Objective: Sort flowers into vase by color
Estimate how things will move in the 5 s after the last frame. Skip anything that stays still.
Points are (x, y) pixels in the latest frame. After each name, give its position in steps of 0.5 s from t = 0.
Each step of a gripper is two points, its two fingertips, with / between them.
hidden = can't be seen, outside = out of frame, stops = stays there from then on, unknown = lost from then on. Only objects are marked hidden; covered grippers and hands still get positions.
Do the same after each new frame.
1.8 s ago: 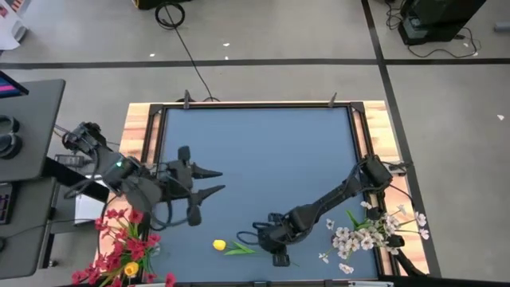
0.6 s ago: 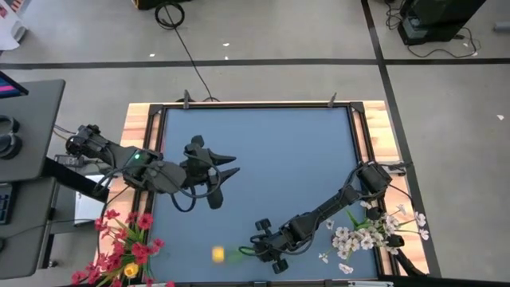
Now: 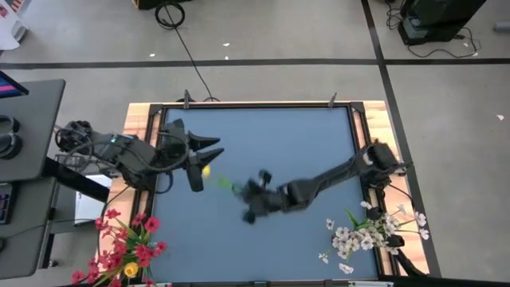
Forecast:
yellow tulip: (224, 183) (229, 106) (232, 98) (234, 90) (236, 81) (235, 97) (237, 110) (238, 122) (238, 122) (236, 118) (224, 122)
robot's left gripper: (220, 141)/(224, 150) (215, 118)/(221, 126) (219, 95)/(228, 105) (238, 93)/(246, 103) (243, 87)/(246, 91) (244, 100)/(244, 100) (243, 129)/(243, 129) (244, 129)/(244, 130) (243, 129)/(243, 129) (241, 127)/(241, 127) (233, 120)/(233, 120)
robot's right gripper: (241, 198)/(241, 198) (239, 134)/(240, 133) (240, 114)/(240, 113) (247, 103)/(247, 103) (249, 103)/(249, 102) (248, 119)/(253, 112) (246, 156)/(243, 149) (238, 157)/(238, 157) (239, 157)/(239, 156) (241, 161)/(240, 158) (243, 154)/(241, 147)

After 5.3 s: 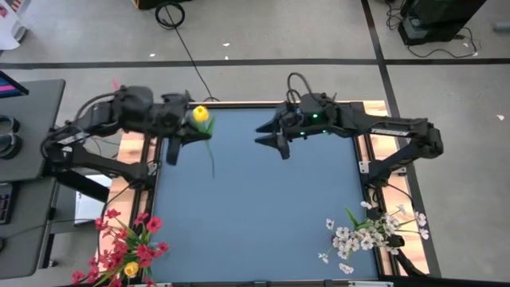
yellow tulip: (205, 131) (205, 152) (202, 165) (190, 187) (172, 205) (163, 185) (108, 187) (120, 203) (124, 209) stops
robot's left gripper: (212, 136)/(212, 136) (207, 152)/(207, 152) (210, 167)/(209, 167) (197, 194)/(197, 195) (178, 220)/(178, 220) (183, 186)/(183, 186) (131, 199)/(130, 200) (133, 215)/(132, 216) (137, 219)/(137, 220) (138, 218)/(138, 218) (135, 224)/(135, 224)
robot's right gripper: (254, 142)/(255, 132) (280, 137)/(280, 127) (294, 146)/(294, 136) (292, 152)/(291, 143) (292, 148)/(290, 138) stops

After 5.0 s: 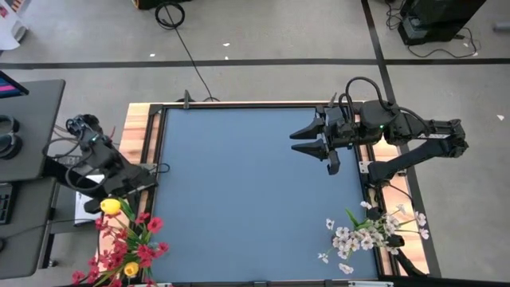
yellow tulip: (122, 210) (123, 212) (121, 213) (119, 213) (116, 211) (120, 214) (128, 218) (135, 222) (139, 228) (142, 232) (143, 232)
robot's left gripper: (135, 224)/(135, 224) (134, 225)/(133, 225) (131, 225)/(130, 226) (128, 225)/(126, 225) (130, 229)/(129, 229) (132, 229)/(131, 229) (137, 229)/(135, 230) (144, 232)/(142, 233) (152, 232)/(146, 235) (150, 235)/(139, 240) (146, 231)/(129, 238)

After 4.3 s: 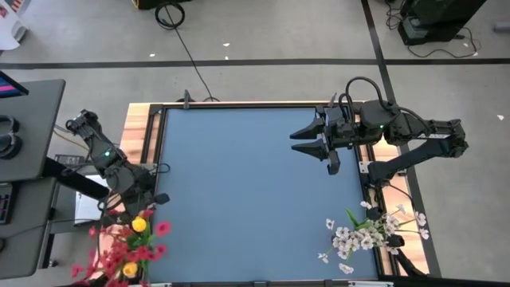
robot's left gripper: (150, 234)/(141, 239) (147, 233)/(131, 239) (144, 218)/(125, 228) (159, 175)/(151, 188) (190, 155)/(188, 163) (204, 147)/(204, 150) (199, 153)/(199, 153) (195, 154)/(195, 154) (199, 158)/(199, 158) (192, 156)/(192, 156) (197, 160)/(197, 160)
robot's right gripper: (292, 148)/(290, 138) (292, 148)/(290, 138) (292, 148)/(290, 138) (292, 148)/(290, 138) (292, 148)/(290, 138) (297, 132)/(295, 121) (289, 139)/(291, 129) (304, 133)/(304, 130) (309, 140)/(310, 139) (319, 142)/(319, 141) (318, 145)/(318, 145)

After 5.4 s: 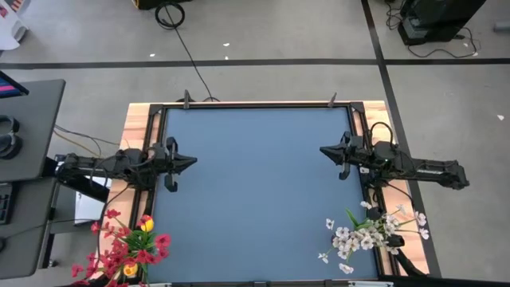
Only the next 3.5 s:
robot's left gripper: (197, 161)/(197, 161) (200, 164)/(200, 164) (201, 167)/(201, 167) (201, 170)/(201, 171) stops

